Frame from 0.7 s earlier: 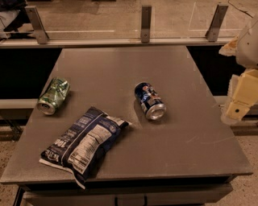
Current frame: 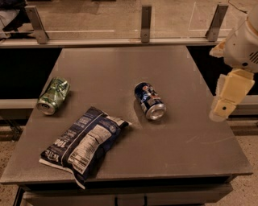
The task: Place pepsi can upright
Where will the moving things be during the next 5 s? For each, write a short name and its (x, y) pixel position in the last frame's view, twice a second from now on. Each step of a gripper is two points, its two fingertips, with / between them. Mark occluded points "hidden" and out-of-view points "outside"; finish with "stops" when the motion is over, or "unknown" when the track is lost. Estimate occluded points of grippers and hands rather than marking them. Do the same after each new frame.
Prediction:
blue Pepsi can: (150, 101) (150, 101) (150, 101) (150, 101) (150, 101) (150, 101) (150, 101) (152, 100) (154, 98) (165, 85) (168, 80)
robot gripper with yellow fingers: (216, 119)/(211, 54) (179, 110)/(178, 55) (148, 103)/(154, 57) (134, 101)/(158, 61) (128, 100)/(166, 67) (125, 100)/(170, 75) (124, 102)/(164, 83) (130, 99)/(160, 83) (136, 97)/(157, 84) (146, 82)/(164, 70) (148, 76)/(163, 64)

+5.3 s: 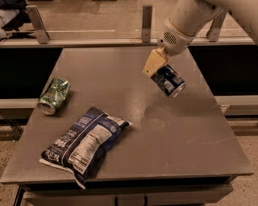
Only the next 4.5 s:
blue Pepsi can: (167, 80) (168, 74) (168, 67) (168, 63) (166, 64) (166, 66) (167, 71) (169, 76) (170, 80) (170, 80)
robot gripper with yellow fingers: (147, 75)/(162, 62) (152, 66)/(160, 55) (160, 58)/(163, 48) (165, 54)/(165, 43) (164, 58)/(164, 44) (163, 63)/(163, 45) (164, 70)/(164, 50) (166, 76)/(165, 56) (166, 80)/(166, 59) (167, 82)/(166, 60)

